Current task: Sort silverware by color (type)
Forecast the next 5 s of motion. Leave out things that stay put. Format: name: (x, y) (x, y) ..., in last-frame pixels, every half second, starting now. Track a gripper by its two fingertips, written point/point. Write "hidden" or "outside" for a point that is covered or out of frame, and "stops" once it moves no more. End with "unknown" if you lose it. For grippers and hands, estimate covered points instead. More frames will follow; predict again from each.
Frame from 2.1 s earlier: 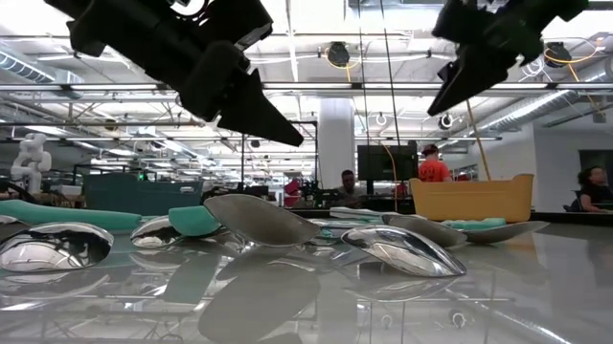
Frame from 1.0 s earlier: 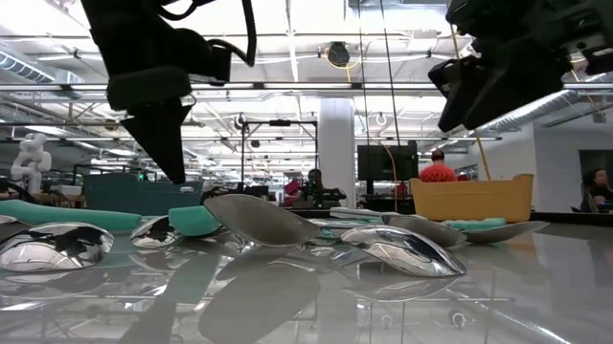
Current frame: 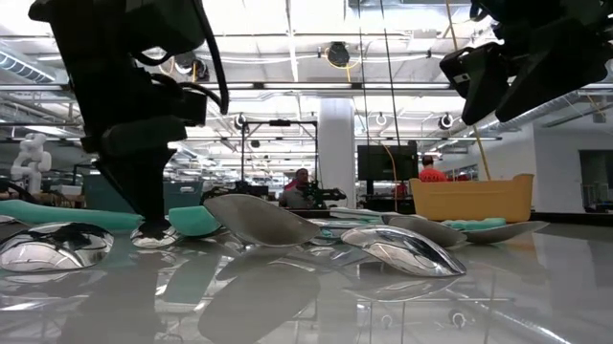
teal-handled spoon: (161, 228) (177, 172) (193, 116) (234, 44) (310, 9) (355, 8) (371, 6) (386, 13) (393, 68) (384, 107) (384, 119)
teal-handled spoon: (103, 220) (119, 193) (135, 166) (115, 195) (98, 222) stops
teal-handled spoon: (207, 223) (205, 227) (204, 232) (186, 231) (180, 220) stops
teal-handled spoon: (182, 230) (193, 228) (204, 226) stops
robot's left gripper: (150, 217)/(160, 224) (158, 234)/(161, 237) (213, 134)/(216, 135) (280, 4)/(286, 2) outside outside outside outside outside outside (347, 53)/(378, 46)
robot's right gripper: (485, 139)/(457, 141) (485, 139)/(457, 140) (461, 111)/(435, 115) (430, 24)/(407, 39) outside/(388, 10) outside/(370, 14) outside/(374, 1) (384, 7)/(382, 10) (390, 119)/(390, 119) (389, 159)/(388, 159) (390, 172)/(389, 171)

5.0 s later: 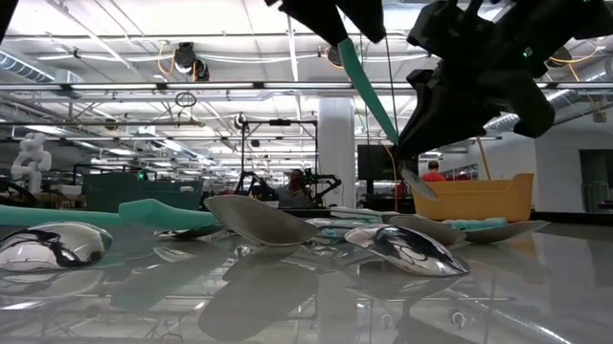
teal-handled spoon: (384, 119) (384, 121) (384, 121) (358, 115) (311, 88) (250, 68) (193, 87) (169, 123) (155, 145) hidden hidden
robot's left gripper: (347, 53)/(378, 46) (345, 78)/(371, 75) (349, 79)/(360, 78) (349, 73)/(357, 73) (281, 66)/(286, 70) (239, 18)/(244, 21) (155, 68)/(161, 69) (130, 108)/(136, 110) (132, 129)/(138, 131) (146, 144)/(152, 147) (127, 157)/(135, 161)
robot's right gripper: (390, 172)/(389, 171) (390, 172)/(389, 171) (390, 172)/(389, 171) (396, 177)/(391, 172) (420, 168)/(409, 160) (427, 149)/(417, 142) (429, 150)/(417, 143) (418, 138)/(406, 131) (424, 145)/(412, 137) (424, 146)/(412, 138) (432, 154)/(420, 146)

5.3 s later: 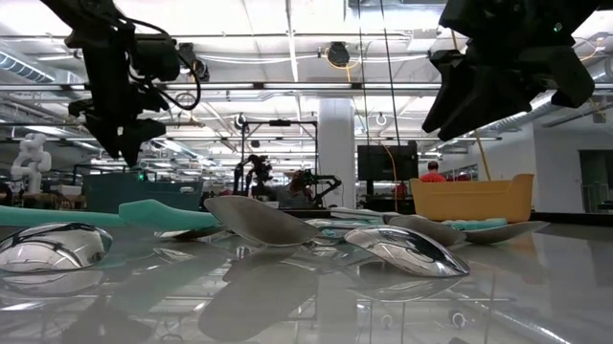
teal-handled spoon: (98, 222) (98, 222) (98, 222) (98, 222) (98, 222) (98, 222) (110, 197) (142, 129) (168, 87) (185, 88) (198, 92)
teal-handled spoon: (182, 218) (182, 218) (182, 218) (182, 218) (182, 218) (183, 219) (195, 191) (224, 116) (242, 95) (254, 164) (276, 219)
teal-handled spoon: (209, 226) (209, 226) (209, 226) (209, 226) (209, 226) (209, 226) (211, 215) (217, 185) (206, 190) (184, 225) (184, 225)
robot's left gripper: (116, 156)/(131, 164) (143, 148)/(160, 154) (166, 123)/(167, 117) (142, 164)/(126, 160) (126, 208)/(102, 209) (116, 232)/(104, 237) (125, 216)/(121, 217) (161, 143)/(158, 143) (194, 95)/(192, 93) (209, 102)/(208, 101) (222, 104)/(223, 103)
robot's right gripper: (432, 154)/(420, 146) (437, 155)/(423, 148) (435, 153)/(422, 147) (435, 154)/(422, 147) (436, 154)/(422, 147) (435, 154)/(422, 147) (446, 156)/(429, 151) (461, 157)/(441, 153) stops

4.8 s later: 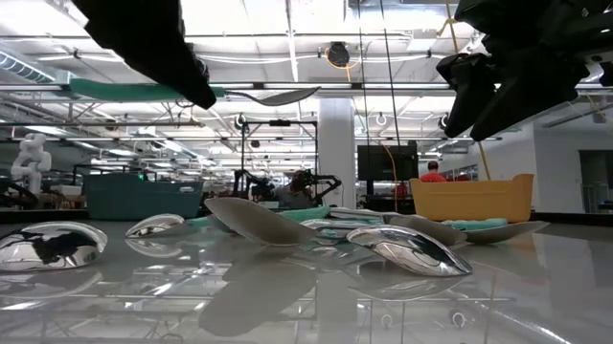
teal-handled spoon: (193, 93) (206, 91) (239, 79) hidden hidden hidden hidden hidden hidden hidden hidden
teal-handled spoon: (271, 217) (283, 223) stops
robot's left gripper: (215, 106)/(215, 104) (227, 102)/(229, 102) (249, 88)/(251, 88) (218, 109)/(220, 111) (152, 140)/(156, 141) (143, 158)/(147, 160) (147, 183)/(153, 186) (161, 175)/(168, 178) (201, 145)/(208, 146) (209, 118)/(215, 114) (218, 107)/(223, 101)
robot's right gripper: (462, 157)/(441, 153) (464, 158)/(443, 154) (464, 159)/(443, 154) (464, 160)/(442, 154) (466, 162)/(444, 157) (441, 150)/(424, 144) (441, 150)/(424, 144) (442, 151)/(425, 146) (440, 154)/(422, 154) (442, 204)/(417, 197) (447, 215)/(421, 208)

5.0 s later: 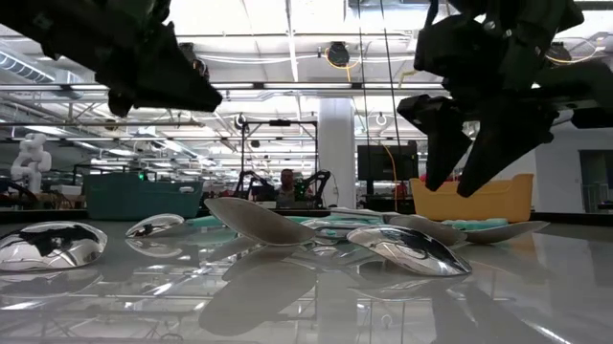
white-handled spoon: (383, 225) (387, 226) (389, 226) (395, 226) (420, 220) (416, 147) (443, 91) (510, 69) hidden hidden hidden
white-handled spoon: (393, 217) (387, 218) (384, 218) (387, 219) (420, 221) (461, 190) (489, 171) (470, 215) (466, 224) stops
shiny metal spoon: (268, 222) (268, 224) (272, 224) (272, 224) (295, 217) stops
shiny metal spoon: (401, 248) (401, 251) (404, 248) (404, 250) (423, 246) (425, 246) stops
teal-handled spoon: (443, 228) (438, 230) (436, 228) (439, 230) (454, 228) (499, 223) (525, 236) stops
robot's left gripper: (218, 107)/(223, 101) (222, 101)/(227, 94) (220, 104)/(225, 98) (220, 105)/(225, 99) (220, 105)/(225, 99) (220, 105)/(225, 99) (220, 105)/(225, 99) (219, 107)/(223, 100) (214, 104)/(218, 96) (214, 104)/(218, 96) (217, 123)/(222, 115)
robot's right gripper: (447, 215)/(421, 208) (447, 254)/(421, 245) (432, 231)/(410, 223) (432, 259)/(417, 252) (425, 244)/(421, 242) (407, 173)/(405, 171) (421, 117)/(419, 116) (483, 100)/(480, 99) outside outside outside

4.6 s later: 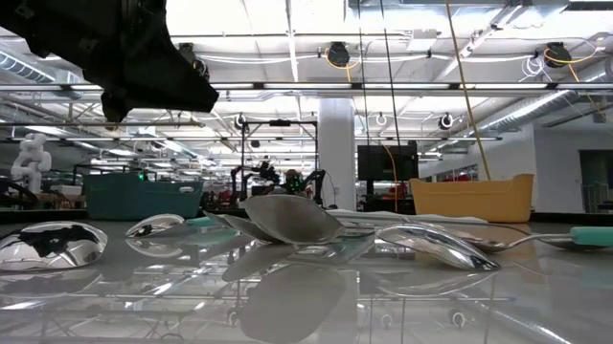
white-handled spoon: (466, 224) (466, 224) (466, 224) (466, 224) (466, 224) (466, 224) (466, 224) (466, 224) (467, 212) (475, 138) (471, 73)
robot's left gripper: (214, 107)/(218, 98) (218, 124)/(222, 117) (220, 120)/(224, 113) (222, 116)/(227, 108) (225, 113)/(229, 104) (231, 116)/(235, 109) (231, 115)/(235, 109) (230, 117)/(233, 111) (229, 119)/(232, 113) stops
robot's right gripper: outside outside outside outside outside (484, 81)/(473, 86) (444, 157)/(444, 164) (444, 254)/(444, 245) (450, 266)/(450, 263) (447, 175)/(447, 174) (475, 80)/(475, 80)

